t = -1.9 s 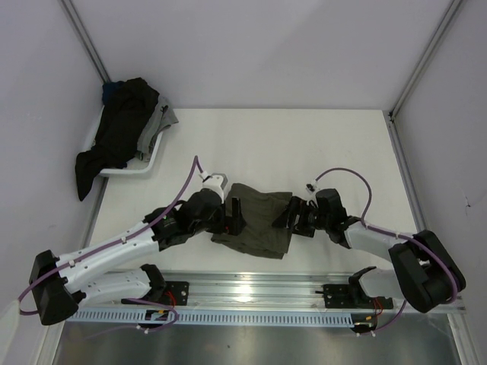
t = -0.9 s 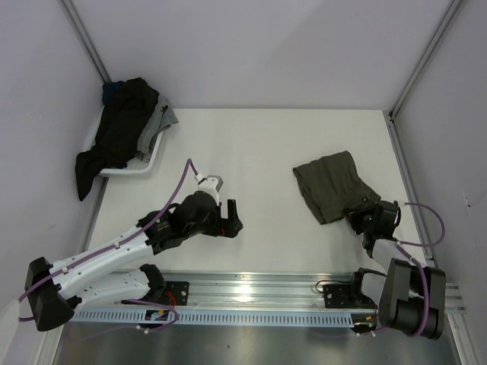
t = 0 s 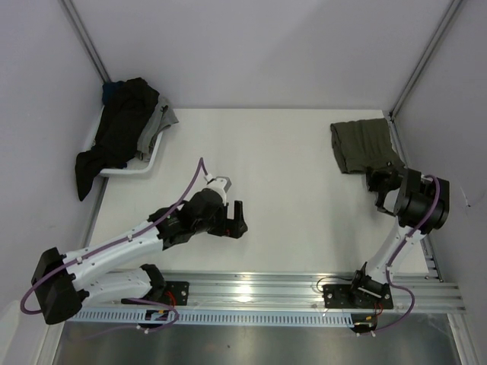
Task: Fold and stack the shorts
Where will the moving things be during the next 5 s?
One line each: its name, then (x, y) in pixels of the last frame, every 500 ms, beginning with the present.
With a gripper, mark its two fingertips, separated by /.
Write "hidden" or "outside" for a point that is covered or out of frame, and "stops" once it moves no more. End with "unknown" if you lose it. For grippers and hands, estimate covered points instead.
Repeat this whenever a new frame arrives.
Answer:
olive green shorts: (364, 146) (355, 123) stops
robot's left gripper: (222, 223)/(246, 227) (224, 218)/(248, 222) (222, 216)/(246, 220) (207, 207)/(231, 209) (166, 174)/(191, 163) (128, 169)/(143, 149) (127, 165)/(135, 143) (119, 146)/(120, 138) (112, 120)/(112, 120) (108, 120)/(110, 95) (128, 146)/(131, 124)
robot's right gripper: (368, 169)/(368, 169) (358, 145)/(358, 145) (365, 129)/(360, 149) (336, 128)/(349, 146) (290, 188)/(311, 193) (285, 200)/(306, 202) (282, 207)/(302, 208) (277, 210)/(297, 211) (277, 212)/(296, 213) stops

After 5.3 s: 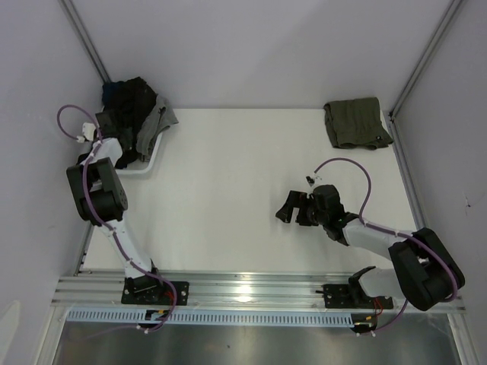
black shorts: (118, 129) (115, 125) (124, 124) (153, 130) (174, 167) (171, 198) (171, 203) (171, 205) (170, 207) (170, 209) (205, 196)
robot's left gripper: (131, 138)/(131, 138) (117, 122)/(117, 122) (111, 66)/(111, 66) (97, 5)/(97, 5) (147, 96)/(147, 96) (159, 144)/(159, 144) (160, 155)/(160, 155) (159, 156)/(159, 156) stops
robot's right gripper: (277, 214)/(296, 216) (276, 214)/(295, 216) (276, 214)/(294, 216) (273, 214)/(291, 215) (262, 199)/(273, 190) (226, 223)/(234, 214) (213, 212)/(220, 205) (208, 214)/(216, 210) (202, 208)/(207, 205) (211, 197)/(211, 197) (248, 162)/(248, 162)

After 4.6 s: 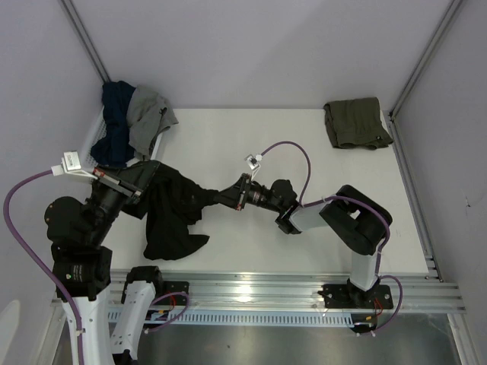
black shorts: (170, 209) (209, 195) (235, 183) (248, 215) (254, 228) (251, 216) (251, 210) stops
robot's left gripper: (157, 160)/(157, 160) (161, 158)/(161, 158) (172, 149)/(172, 149) (171, 170)/(171, 170) (185, 172)/(185, 172) (210, 171)/(210, 171) (198, 137)/(212, 125) (195, 168)/(214, 157) (186, 182)/(208, 173) (184, 191)/(206, 183) (183, 191)/(205, 183)
robot's right gripper: (211, 196)/(211, 196) (251, 161)/(251, 161) (304, 153)/(304, 153) (326, 199)/(326, 199) (318, 187)/(318, 187) (300, 166)/(300, 166) (306, 127)/(319, 136) (283, 203)/(302, 204) (290, 218)/(306, 217) (291, 214)/(311, 213) (291, 212)/(309, 210)

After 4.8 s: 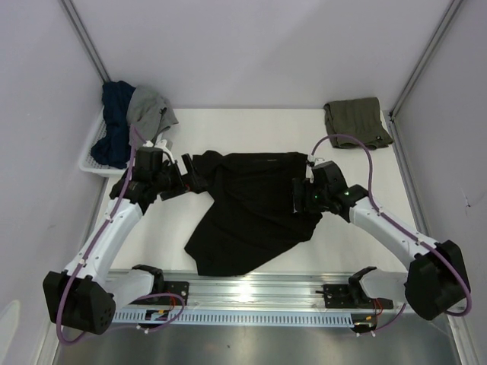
black shorts: (251, 208) (255, 207) (260, 207) (267, 205) (276, 201) (277, 202) (265, 209) (248, 219) (240, 221) stops
robot's left gripper: (183, 191)/(205, 183) (183, 194)/(205, 186) (185, 206)/(207, 198) (195, 214)/(217, 209) (210, 237)/(232, 234) (215, 201)/(236, 193) (232, 148)/(254, 142) (246, 171)/(268, 173) (241, 197)/(265, 204) (259, 225)/(284, 237) (264, 224)/(290, 236)
robot's right gripper: (292, 207)/(314, 206) (294, 223)/(296, 222) (309, 204)/(309, 204) (333, 184)/(333, 184) (339, 179)/(339, 179) (338, 196)/(338, 196) (315, 224)/(315, 224) (275, 245)/(281, 246) (297, 203)/(312, 210) (320, 197)/(332, 209) (320, 193)/(331, 204)

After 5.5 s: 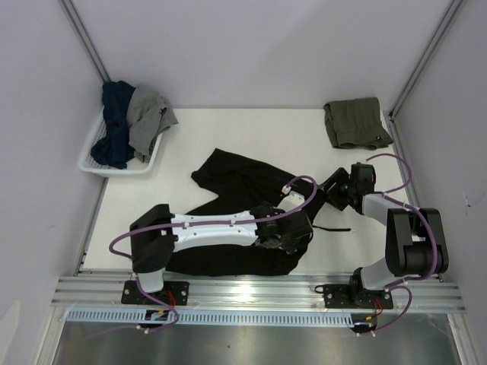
black shorts: (240, 221) (240, 220) (240, 219) (240, 218) (241, 218) (244, 218) (249, 216) (276, 212) (276, 206) (262, 201) (256, 188)
robot's left gripper: (262, 229)/(287, 241) (264, 232)/(288, 244) (263, 234)/(287, 247) (266, 240)/(286, 251) (280, 248)/(291, 255) (287, 257)/(287, 257) (287, 244)/(287, 244) (278, 222)/(278, 222) (219, 202)/(219, 202) (172, 178)/(172, 178) (192, 174)/(192, 174)
robot's right gripper: (317, 188)/(327, 199) (317, 186)/(327, 197) (317, 184)/(326, 194) (310, 182)/(316, 190) (308, 183)/(310, 187) (306, 173)/(306, 174) (308, 154)/(308, 154) (340, 118)/(340, 118) (372, 128)/(372, 128) (371, 128)/(371, 128) (343, 110)/(343, 110)

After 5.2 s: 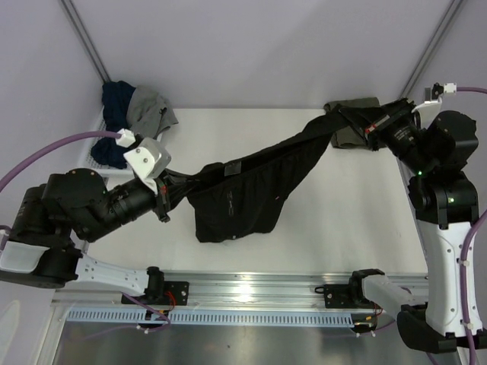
black shorts: (255, 182) (285, 206) (287, 212) (264, 191) (260, 180) (262, 187) (256, 198) (249, 193) (245, 178) (243, 172) (243, 172)
robot's left gripper: (196, 178)/(196, 178) (203, 196)/(203, 196) (230, 181)/(230, 181) (220, 143)/(220, 143) (220, 130)/(220, 130) (225, 146)/(225, 146) (214, 149)/(214, 149) (217, 139)/(217, 139) (194, 128)/(200, 125) (180, 126)/(200, 116) (193, 128)/(213, 123)
robot's right gripper: (344, 109)/(344, 109) (394, 142)/(394, 142) (364, 134)/(364, 134) (323, 127)/(323, 127) (300, 111)/(300, 111) (312, 124)/(312, 124) (333, 146)/(333, 146) (304, 132)/(304, 132) (257, 91)/(267, 101) (268, 103)/(283, 113) (294, 166)/(302, 170)

